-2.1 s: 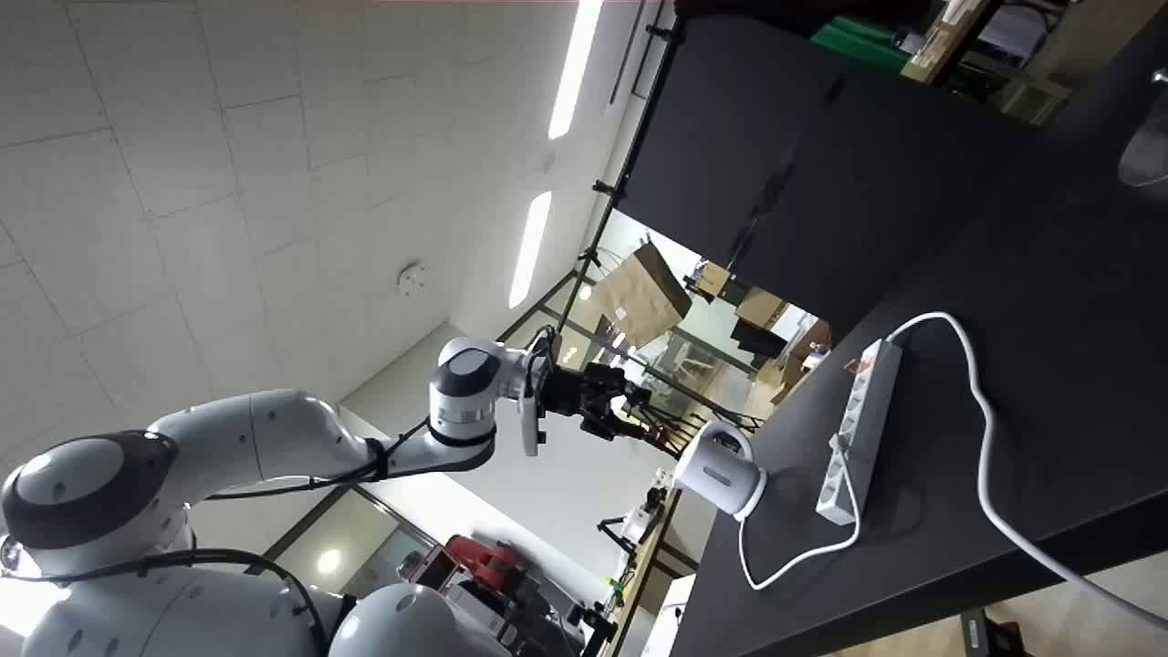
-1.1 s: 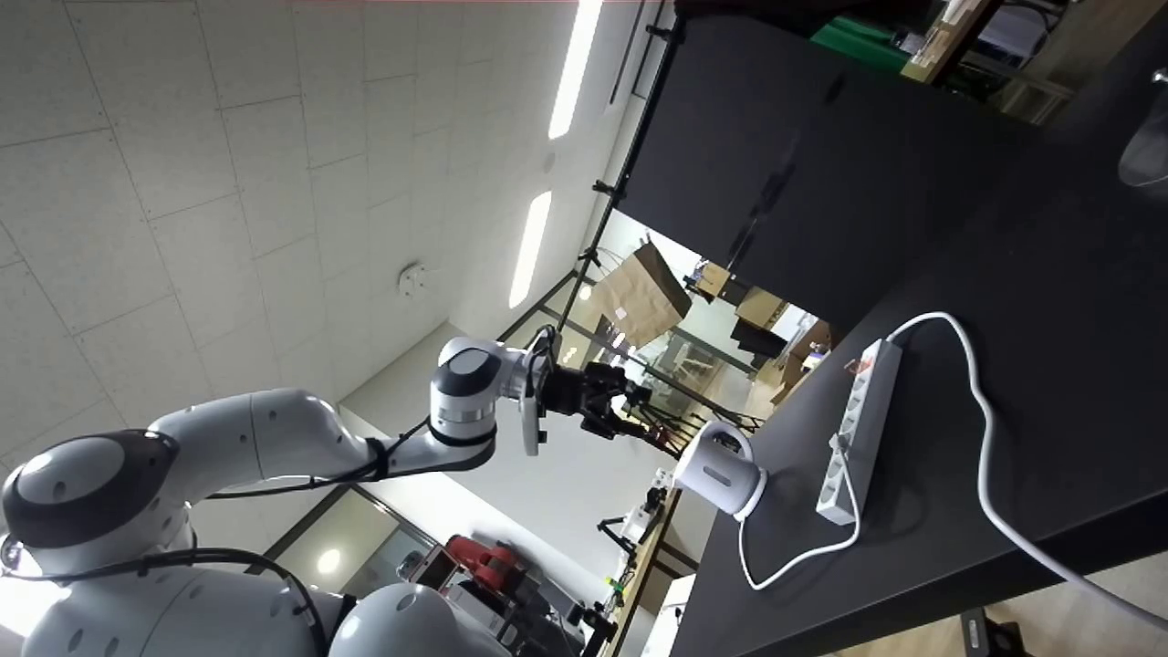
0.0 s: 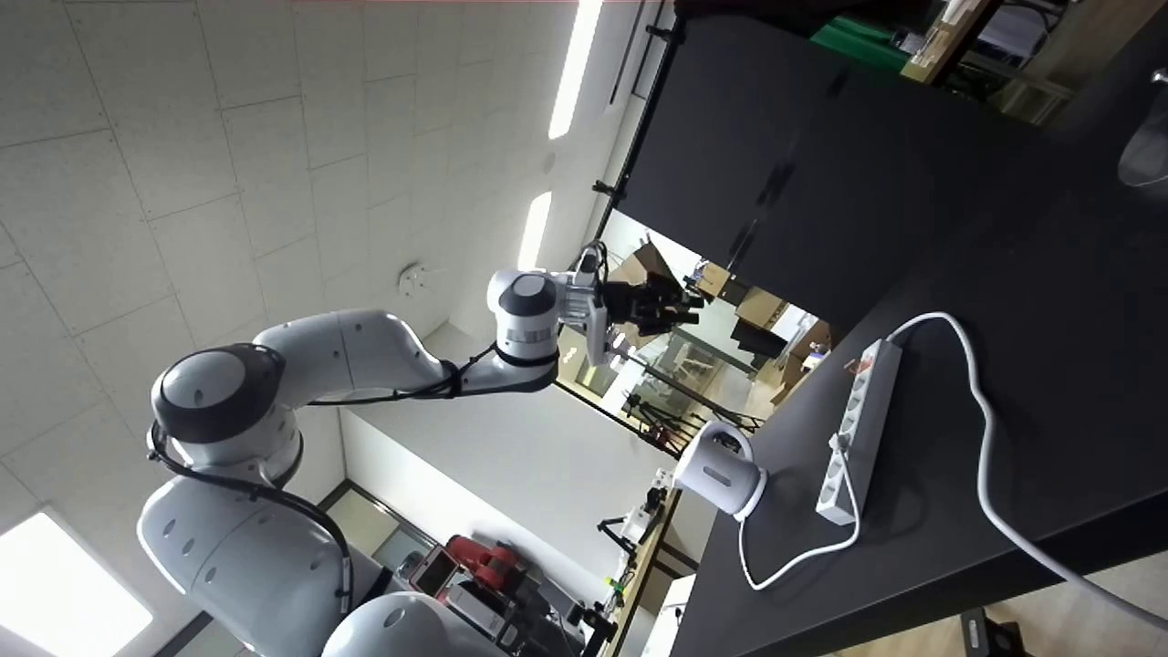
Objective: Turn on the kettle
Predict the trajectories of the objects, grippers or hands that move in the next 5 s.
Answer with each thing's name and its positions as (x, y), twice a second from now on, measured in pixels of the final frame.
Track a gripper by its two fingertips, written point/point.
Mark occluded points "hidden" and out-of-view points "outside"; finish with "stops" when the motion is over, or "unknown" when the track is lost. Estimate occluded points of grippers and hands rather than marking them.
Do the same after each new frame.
gripper: (702, 301)/(698, 318) (714, 296)/(712, 300) (714, 295)/(712, 300) (711, 300)/(711, 300) (694, 330)/(694, 331) (684, 360)/(684, 361) (682, 368)/(682, 368) (682, 368)/(682, 368) (686, 371)/(686, 371) (689, 378)/(689, 378) (694, 378)/(694, 378)

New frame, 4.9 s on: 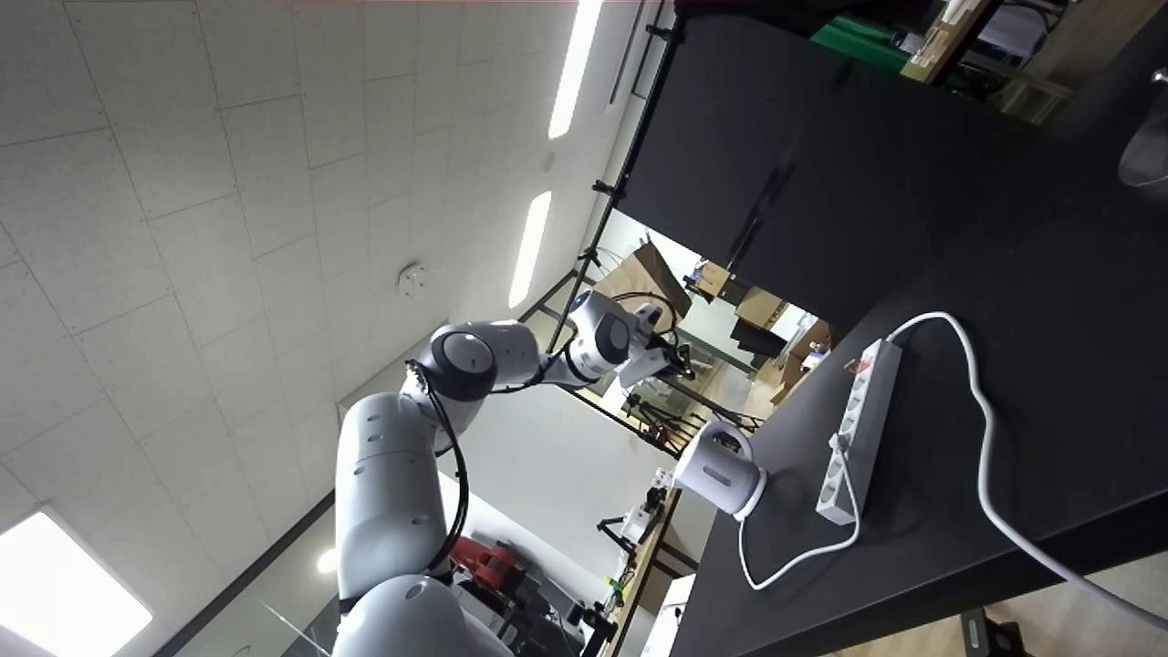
gripper: (694, 378)/(694, 378) (693, 379)/(692, 379) (693, 383)/(693, 383) (693, 384)/(693, 384) (696, 389)/(696, 390) (705, 401)/(704, 401) (702, 406)/(702, 406) (703, 412)/(703, 412) stops

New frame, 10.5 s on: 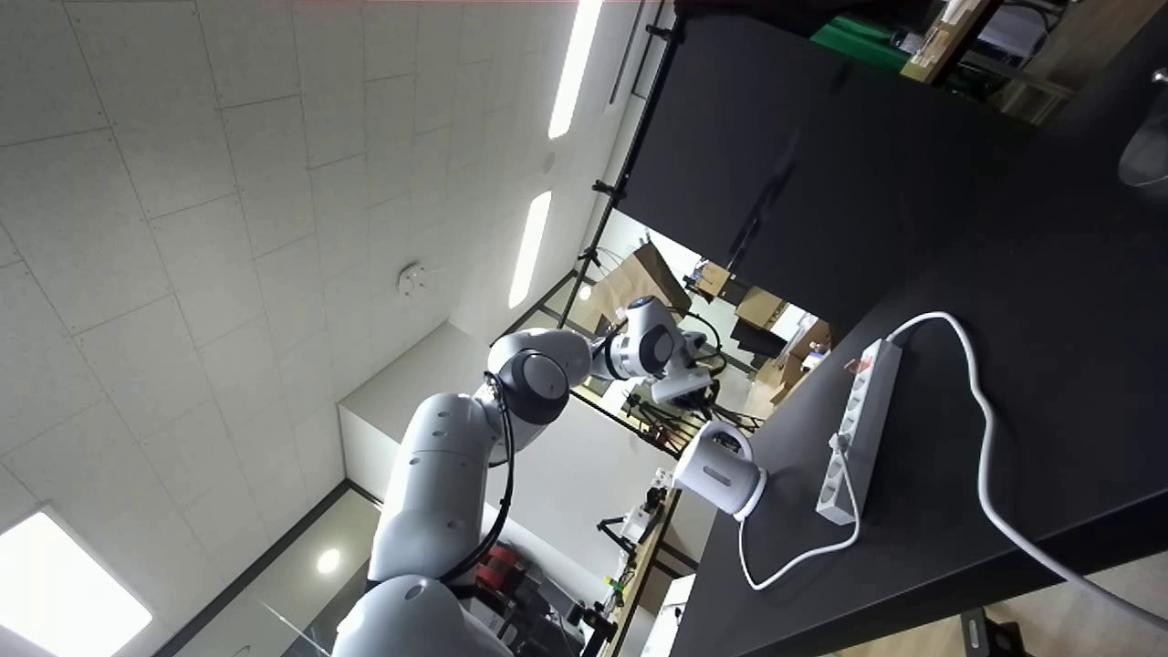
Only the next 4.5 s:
gripper: (711, 419)/(711, 419) (712, 419)/(711, 419) (716, 418)/(716, 418) (720, 417)/(719, 418) (718, 400)/(717, 400) (717, 385)/(717, 385) (713, 385)/(713, 386) (713, 391)/(713, 391) (717, 400)/(717, 400) (727, 392)/(714, 403)

